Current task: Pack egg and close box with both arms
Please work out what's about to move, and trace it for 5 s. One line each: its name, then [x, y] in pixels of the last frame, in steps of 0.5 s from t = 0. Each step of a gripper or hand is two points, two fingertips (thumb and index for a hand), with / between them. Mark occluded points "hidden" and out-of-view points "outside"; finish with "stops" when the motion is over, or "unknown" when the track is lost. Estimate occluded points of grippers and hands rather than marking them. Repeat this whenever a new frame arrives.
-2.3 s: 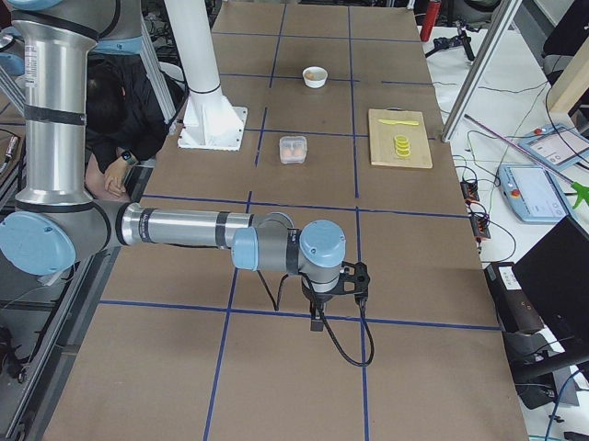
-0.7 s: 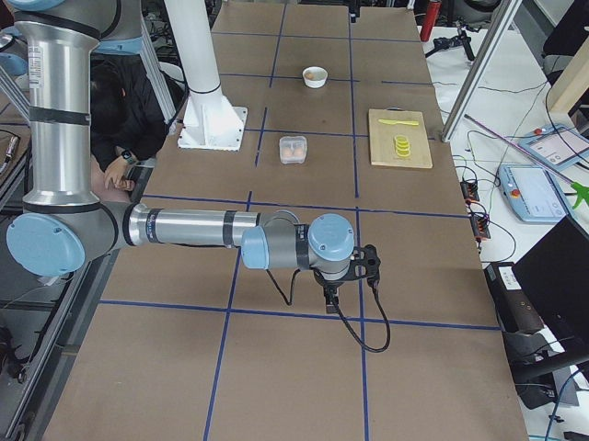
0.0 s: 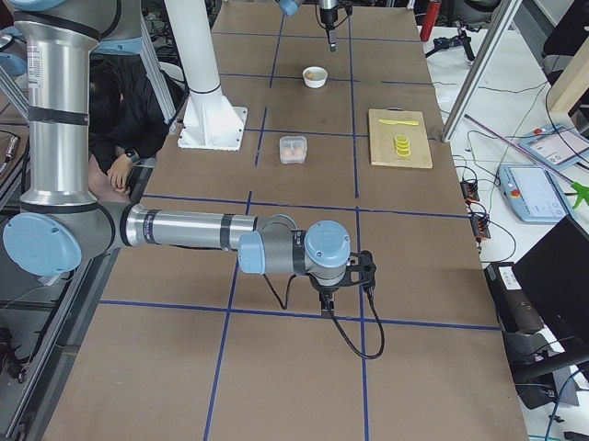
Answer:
hand on the right: [109, 178]/[116, 189] [108, 180]/[114, 192] [108, 180]/[114, 192] [108, 181]/[114, 192] [108, 181]/[114, 192] [109, 180]/[115, 191] [111, 179]/[117, 190] [110, 176]/[114, 186] [106, 170]/[105, 178] [103, 167]/[100, 175] [101, 168]/[98, 175]
robot's left gripper: [329, 46]/[331, 55] [321, 58]/[324, 68] [318, 63]/[320, 72] [315, 66]/[317, 75] [311, 69]/[313, 78] [308, 69]/[310, 79] [308, 70]/[310, 80] stops

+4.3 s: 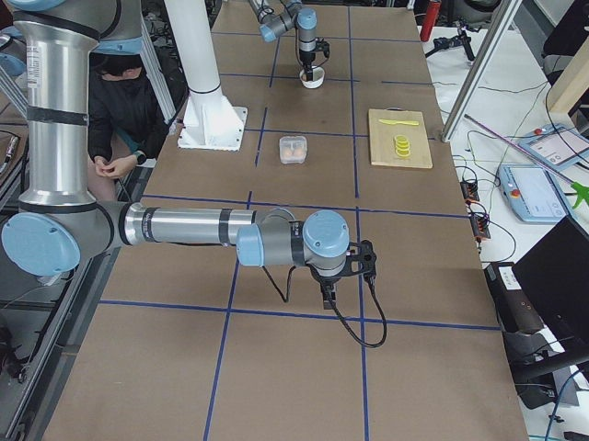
brown egg: [306, 75] [306, 75] [307, 75] [308, 73] [310, 70] [316, 70] [322, 71] [313, 91] [304, 113] [296, 131] [294, 135]
hand on the left: [106, 164]/[106, 175] [103, 165]/[104, 175] [101, 165]/[103, 175] [103, 163]/[104, 174] [104, 161]/[105, 172] [104, 160]/[105, 171] [103, 159]/[105, 170] [103, 159]/[105, 170] [103, 159]/[105, 170] [105, 158]/[108, 168] [116, 152]/[123, 162]
robot's left gripper: [307, 73]/[309, 82] [307, 73]/[309, 82] [307, 74]/[308, 82] [307, 74]/[309, 82] [310, 66]/[312, 75] [320, 60]/[323, 68] [324, 69]/[329, 72] [309, 99]/[314, 100] [300, 121]/[305, 121] [295, 131]/[300, 132] [294, 137]/[299, 138]
robot's right gripper: [326, 266]/[328, 300] [326, 266]/[329, 299] [326, 263]/[329, 296] [326, 263]/[329, 296] [327, 262]/[330, 295] [327, 259]/[331, 292] stops

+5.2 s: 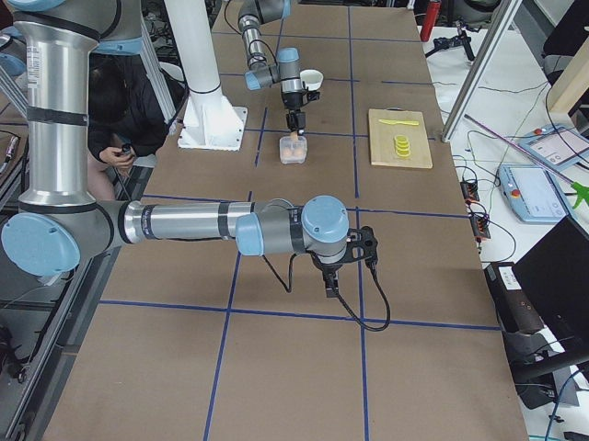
hand on the left: [121, 150]/[130, 159] [122, 149]/[130, 158] [123, 148]/[131, 157] outside outside outside [112, 153]/[120, 166] [114, 149]/[123, 162] [115, 145]/[127, 158] [119, 149]/[129, 158] [121, 146]/[132, 155]
robot's left gripper: [294, 138]/[299, 139] [294, 133]/[301, 134] [308, 118]/[316, 118] [322, 95]/[328, 98] [339, 58]/[345, 63] [357, 34]/[361, 40] [365, 23]/[369, 29] [365, 23]/[368, 30] [362, 24]/[363, 33] [361, 15]/[360, 25] outside/[357, 3]
robot's right gripper: [328, 255]/[331, 288] [328, 255]/[332, 288] [330, 248]/[334, 281] [332, 210]/[333, 240] [320, 184]/[318, 209] [299, 168]/[298, 182] [294, 156]/[294, 156] [297, 133]/[297, 133] [302, 105]/[302, 114] [322, 105]/[320, 125] [337, 146]/[341, 165]

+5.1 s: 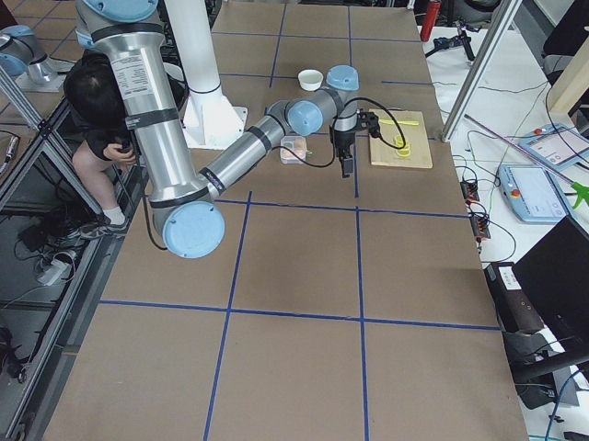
robot's left gripper: outside/[356, 0] outside outside outside stops
robot's right gripper: [338, 154]/[344, 173] [332, 217]/[341, 242] [317, 253]/[322, 283] [318, 256]/[322, 286] [313, 269]/[315, 301] [312, 278]/[312, 310] [309, 287]/[308, 320] [309, 294]/[309, 328] [313, 294]/[314, 328] [320, 293]/[322, 327] [322, 291]/[324, 326]

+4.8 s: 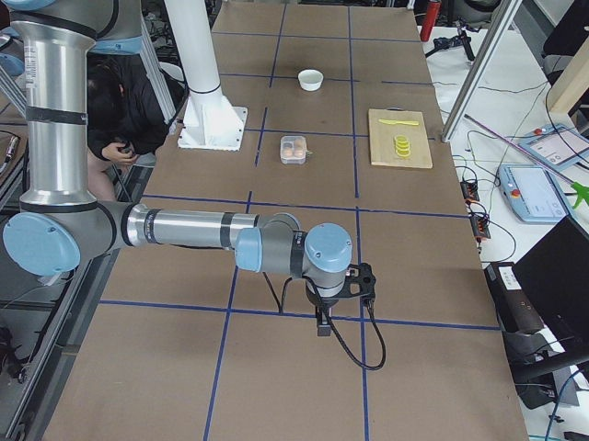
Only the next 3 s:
hand on the left: [124, 144]/[133, 154] [123, 143]/[132, 153] [123, 143]/[132, 153] [124, 151]/[133, 160] [129, 153]/[137, 162] [136, 153]/[142, 164] [141, 153]/[145, 164]
robot's right gripper: [321, 292]/[324, 326] [322, 290]/[324, 324] [322, 288]/[323, 322] [324, 287]/[322, 321] [328, 287]/[326, 322] [338, 289]/[337, 324] [338, 290]/[338, 325]

